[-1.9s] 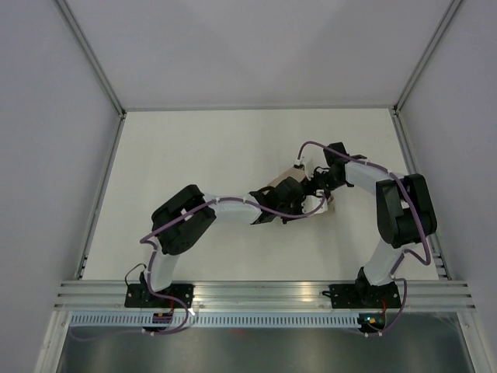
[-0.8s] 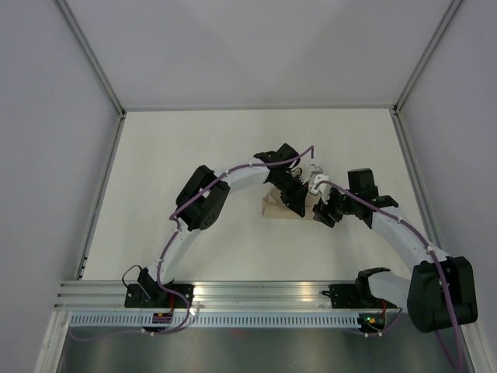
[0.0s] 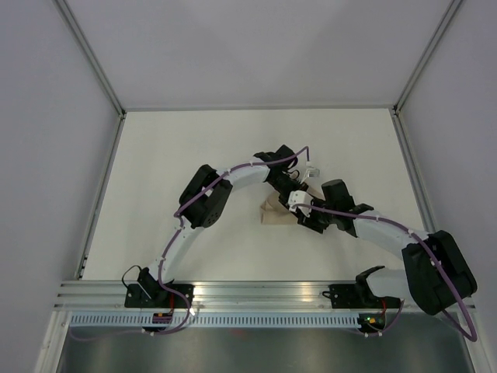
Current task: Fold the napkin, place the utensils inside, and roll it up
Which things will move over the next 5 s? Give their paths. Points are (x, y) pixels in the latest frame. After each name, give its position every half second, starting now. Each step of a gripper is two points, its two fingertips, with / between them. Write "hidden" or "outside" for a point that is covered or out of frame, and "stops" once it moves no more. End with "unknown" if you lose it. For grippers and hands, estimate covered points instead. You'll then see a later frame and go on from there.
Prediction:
beige cloth napkin: (298, 207) (295, 205) (292, 201) (292, 197) (291, 198) (291, 199) (297, 202) (304, 207) stops
robot's left gripper: (301, 219)/(302, 220) (298, 217)/(301, 219) (272, 185)/(277, 186) (262, 183)/(270, 189) (285, 202)/(290, 214) (291, 206)/(293, 212) (294, 210)/(294, 213) (303, 216)/(303, 220) stops
robot's right gripper: (305, 224)/(309, 211) (304, 220)/(305, 214) (300, 214)/(301, 209) (299, 210)/(299, 207) (297, 212)/(297, 209) (297, 212)/(297, 210) (298, 214)/(299, 208) (310, 191)/(317, 180) (333, 177)/(343, 167) (322, 216)/(330, 201) (311, 227)/(316, 210)

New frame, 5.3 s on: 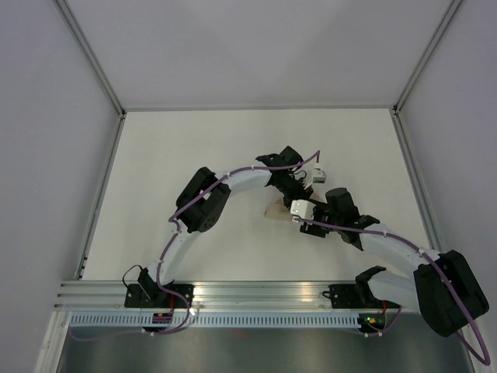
beige cloth napkin: (304, 210) (301, 209) (294, 205) (286, 201) (285, 199) (284, 197) (284, 197) (284, 198) (285, 199) (289, 202) (291, 203)
robot's left gripper: (304, 218)/(305, 220) (304, 218)/(304, 220) (287, 209)/(290, 211) (261, 187)/(265, 188) (263, 183)/(269, 190) (273, 193)/(279, 202) (281, 201)/(284, 212) (282, 201)/(283, 208) (284, 205)/(284, 205) (288, 215)/(288, 215) (290, 215)/(290, 219)
robot's right gripper: (307, 226)/(310, 211) (308, 219)/(309, 212) (299, 215)/(299, 208) (290, 209)/(290, 202) (287, 207)/(287, 201) (287, 206)/(287, 201) (287, 206)/(287, 201) (287, 205)/(287, 201) (287, 206)/(287, 200) (288, 207)/(290, 197) (291, 207)/(293, 203)

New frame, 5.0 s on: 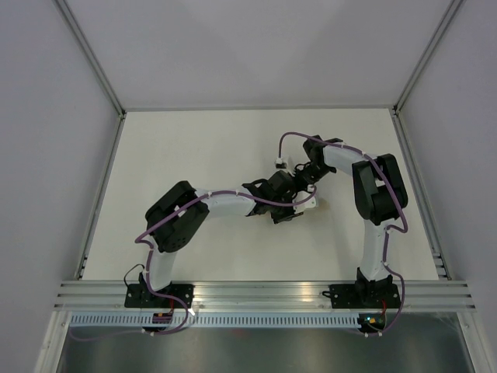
beige cloth napkin: (291, 203) (291, 202) (291, 202) (293, 204) (295, 207) (296, 210) (296, 212) (295, 213) (292, 215) stops
robot's left gripper: (290, 214)/(291, 219) (279, 204)/(282, 213) (282, 197)/(284, 211) (285, 197)/(286, 212) (290, 193)/(290, 214) (291, 208)/(291, 215) (292, 213)/(293, 218) (293, 216)/(294, 220) (291, 219)/(291, 222) stops
robot's right gripper: (292, 207)/(292, 204) (291, 206)/(292, 205) (291, 206)/(292, 205) (293, 208)/(293, 207) (294, 212)/(295, 212) (295, 213)/(295, 212) (296, 205)/(298, 201) (321, 185)/(326, 180) (306, 219)/(311, 201) (298, 228)/(300, 209) (298, 221)/(298, 216)

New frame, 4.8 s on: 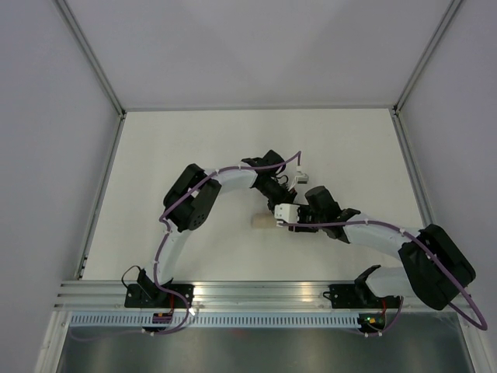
beige cloth napkin: (290, 218) (290, 215) (290, 211) (290, 208) (290, 208) (290, 208) (290, 209) (290, 211) (290, 212) stops
robot's left gripper: (290, 223)/(291, 225) (283, 215)/(286, 219) (265, 191)/(271, 195) (263, 184)/(272, 194) (284, 201)/(289, 216) (289, 201)/(290, 217) (289, 208)/(289, 214) (290, 212)/(291, 216) (290, 216)/(291, 219) stops
robot's right gripper: (299, 222)/(300, 213) (295, 219)/(295, 214) (296, 215)/(296, 211) (296, 213)/(296, 210) (296, 213)/(295, 210) (295, 213)/(295, 210) (295, 214)/(295, 211) (296, 213)/(297, 206) (309, 185)/(315, 177) (317, 205)/(324, 191) (301, 224)/(303, 205)

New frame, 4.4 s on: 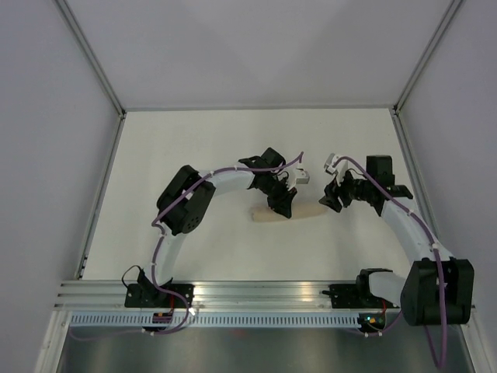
beige cloth napkin: (289, 213) (288, 215) (288, 216) (287, 218) (283, 213) (279, 202) (276, 197) (274, 198) (272, 199) (271, 200) (269, 196)
robot's left gripper: (290, 215)/(290, 217) (290, 216)/(291, 218) (289, 220)/(290, 221) (282, 206)/(285, 209) (245, 152)/(253, 154) (235, 169)/(244, 168) (248, 184)/(258, 182) (253, 185)/(264, 181) (250, 195)/(263, 190) (251, 194)/(263, 188) (256, 187)/(262, 184)
robot's right gripper: (318, 200)/(326, 187) (302, 224)/(305, 206) (294, 226)/(294, 209) (293, 219)/(293, 213) (289, 218)/(289, 212) (280, 208)/(282, 204) (275, 200)/(278, 198) (271, 200)/(274, 199) (267, 200)/(271, 199) stops

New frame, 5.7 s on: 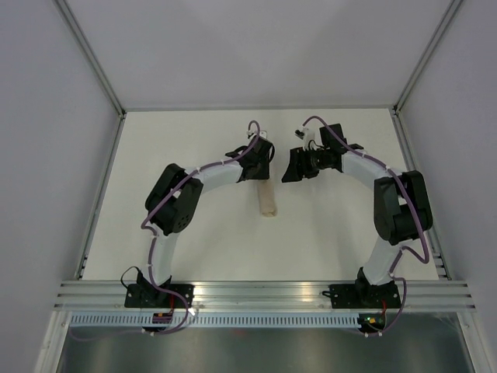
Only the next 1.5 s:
robot's left gripper: (258, 174)/(266, 174) (256, 173)/(268, 175) (256, 165)/(270, 166) (224, 149)/(239, 148)
robot's right gripper: (282, 180)/(292, 177) (285, 175)/(295, 172) (286, 174)/(298, 170) (297, 165)/(310, 161)

